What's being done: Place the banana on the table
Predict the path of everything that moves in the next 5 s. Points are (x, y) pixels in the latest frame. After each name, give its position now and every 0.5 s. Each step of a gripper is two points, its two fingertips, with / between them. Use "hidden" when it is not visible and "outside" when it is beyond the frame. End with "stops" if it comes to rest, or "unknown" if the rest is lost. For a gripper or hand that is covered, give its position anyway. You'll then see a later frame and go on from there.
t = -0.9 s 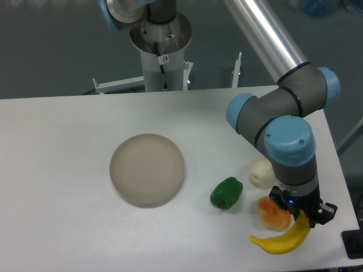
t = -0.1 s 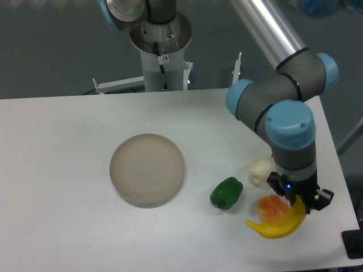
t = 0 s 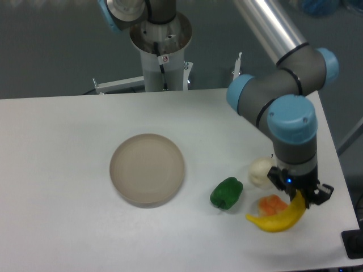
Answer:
yellow banana: (281, 218) (279, 180) (277, 141) (263, 129) (242, 130) (227, 132) (221, 137) (218, 140) stops
gripper: (308, 205)/(296, 200) (308, 163)/(298, 158) (305, 134)/(297, 129) (280, 120)/(274, 114) (258, 124)/(251, 119) (247, 128)/(240, 123) (241, 129)/(233, 125) (239, 136)/(231, 131) stops

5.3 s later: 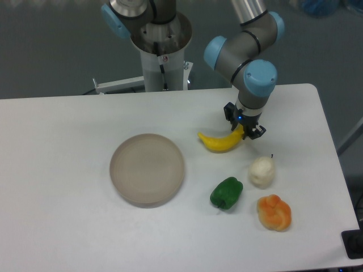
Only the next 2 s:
gripper: (244, 137)/(234, 129) (261, 142)/(239, 126) (278, 148)/(252, 133) (286, 156)/(258, 141) (294, 165)/(264, 150)

